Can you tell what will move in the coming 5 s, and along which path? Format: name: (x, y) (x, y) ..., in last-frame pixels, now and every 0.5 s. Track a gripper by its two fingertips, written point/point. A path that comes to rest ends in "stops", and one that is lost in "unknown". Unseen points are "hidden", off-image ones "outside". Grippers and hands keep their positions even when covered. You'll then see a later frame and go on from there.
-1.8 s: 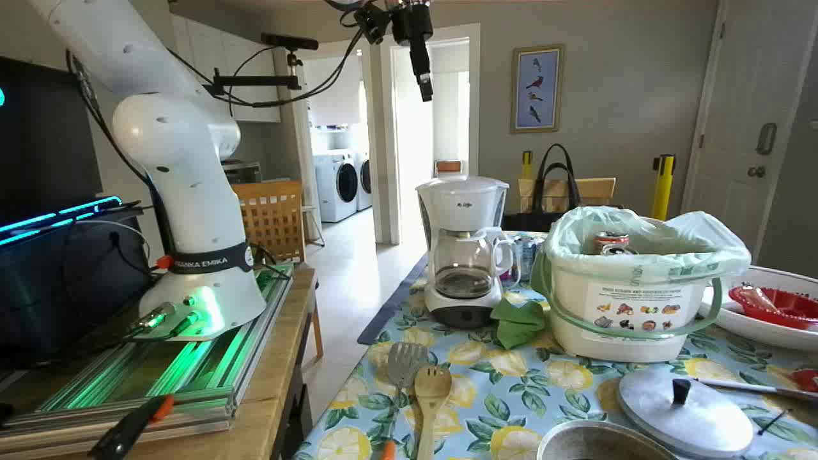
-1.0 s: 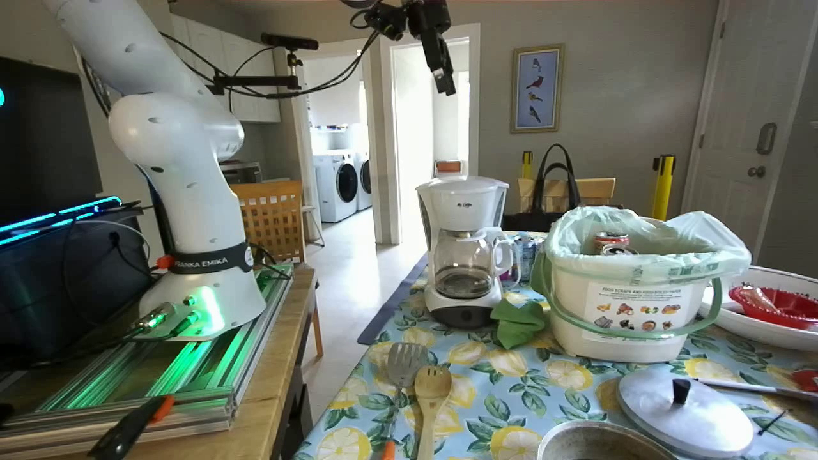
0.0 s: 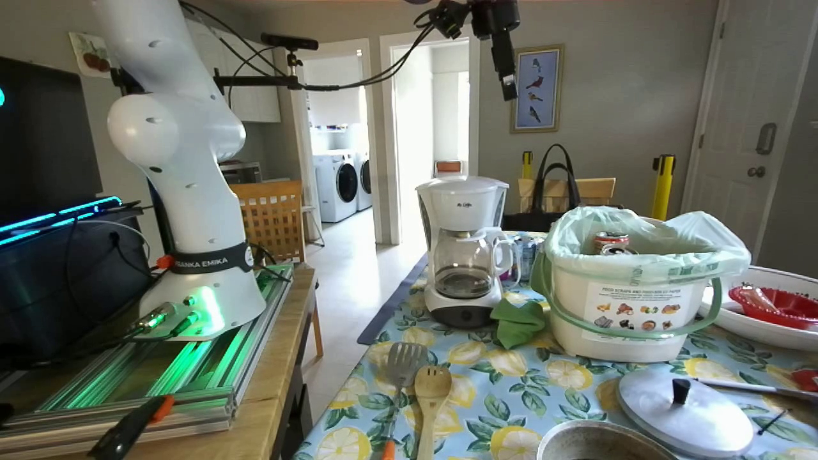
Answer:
gripper: (513, 98)/(512, 99) (525, 99)/(533, 95) (554, 119)/(560, 112) (583, 139)/(571, 134) (582, 142)/(573, 137) (570, 172)/(578, 161) (587, 186)/(600, 173) (611, 189)/(606, 179) (631, 185)/(603, 179) (635, 186)/(604, 181) (657, 196)/(608, 195)

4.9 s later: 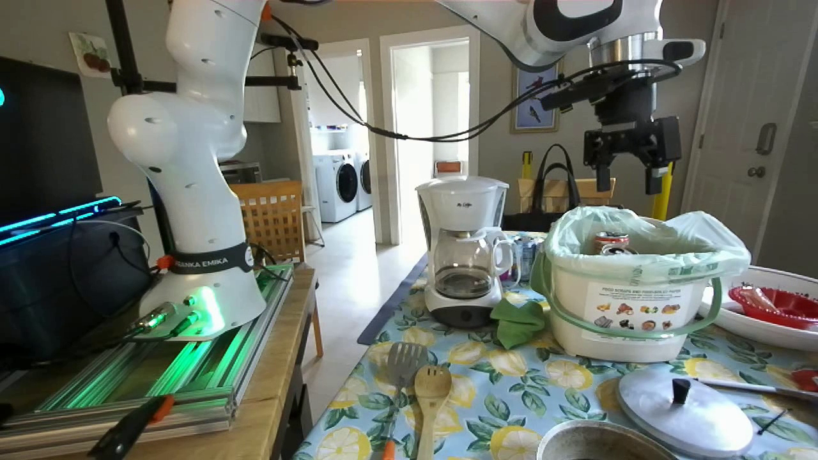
tall silver can: (613, 290) (613, 290) (613, 290) (613, 290) (613, 290) (613, 290) (613, 290) (615, 286) (619, 261) (615, 231) (597, 209)
red soda can: (610, 262) (610, 262) (610, 262) (610, 262) (610, 262) (610, 262) (610, 262) (616, 261) (635, 262) (644, 264) (644, 264)
gripper: (653, 193)/(606, 191) (672, 213)/(613, 214) (658, 219)/(599, 223) (650, 236)/(592, 239) (651, 241)/(593, 246) (651, 247)/(593, 252) (642, 257)/(595, 260) (640, 257)/(603, 260) (649, 230)/(610, 234) (643, 196)/(603, 200) (624, 169)/(584, 175)

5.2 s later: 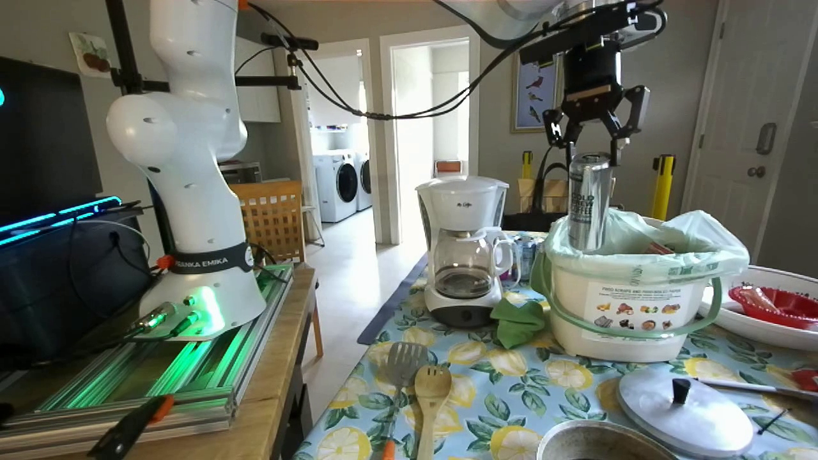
tall silver can: (588, 202) (564, 221) (554, 249) (562, 277) (561, 301) (554, 317) (552, 331) (555, 339) (557, 345) (568, 356) (571, 359)
gripper: (615, 166)/(575, 171) (593, 180)/(554, 184) (578, 209)/(540, 211) (595, 244)/(555, 246) (588, 269)/(550, 268) (578, 288)/(540, 285) (579, 303)/(541, 299) (581, 310)/(543, 306) (584, 314)/(545, 311) (588, 315)/(540, 311) (603, 303)/(543, 301)

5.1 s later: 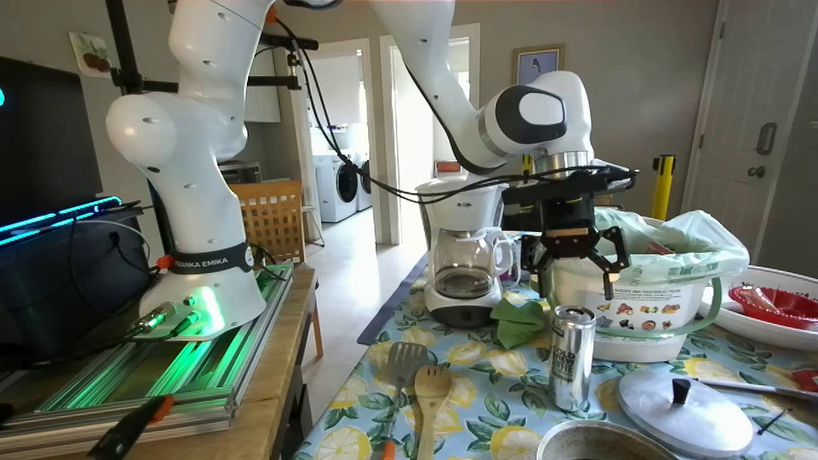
red soda can: (644, 264) (644, 264) (644, 264) (644, 264) (644, 264) (644, 264) (644, 264) (642, 267) (636, 270) (628, 270) (613, 270)
gripper: (607, 298)/(547, 297) (636, 234)/(575, 241) (644, 196)/(585, 205) (661, 196)/(601, 204) (668, 214)/(609, 219) (670, 228)/(614, 232) (666, 237)/(613, 241) (658, 248)/(623, 249) (647, 248)/(636, 248) (638, 247)/(624, 248) (608, 246)/(594, 246)

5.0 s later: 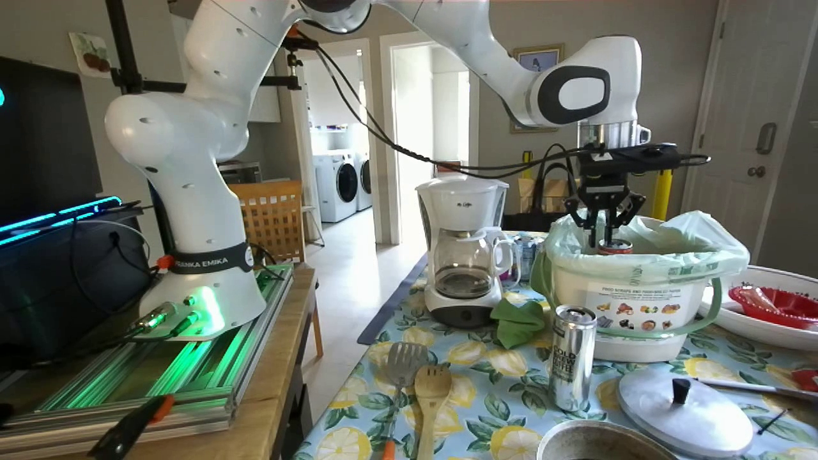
red soda can: (613, 270) (598, 268) (598, 267) (595, 267) (594, 267) (597, 268) (593, 268) (593, 268) (593, 268) (593, 268) hidden
gripper: (608, 246)/(594, 246) (587, 249)/(569, 249) (608, 231)/(563, 237) (615, 232)/(572, 237) (617, 245)/(575, 249) (623, 249)/(582, 251) (615, 256)/(572, 253) (616, 254)/(572, 249) (615, 256)/(571, 250) (615, 255)/(572, 250) (607, 251)/(575, 254)

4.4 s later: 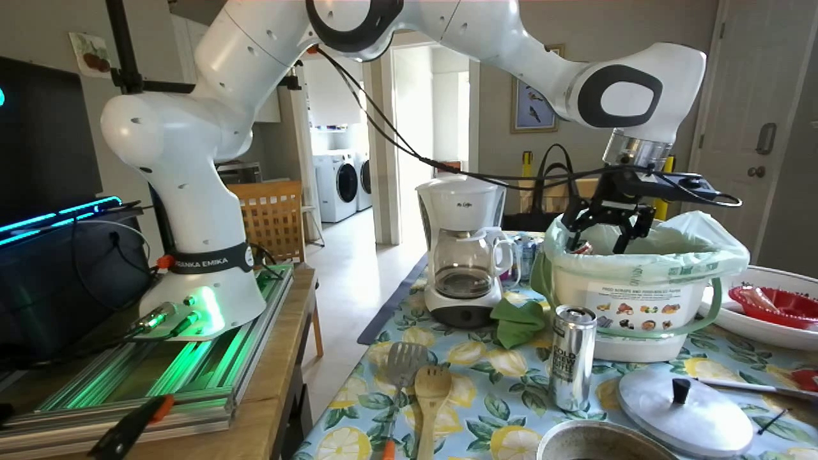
gripper: (616, 255)/(572, 250) (610, 251)/(575, 253) (596, 255)/(573, 263) (588, 261)/(573, 269) (588, 260)/(580, 265) (591, 258)/(589, 259) (595, 248)/(582, 256) (586, 245)/(569, 257) (573, 247)/(554, 259) (563, 255)/(547, 264) (566, 254)/(552, 261)

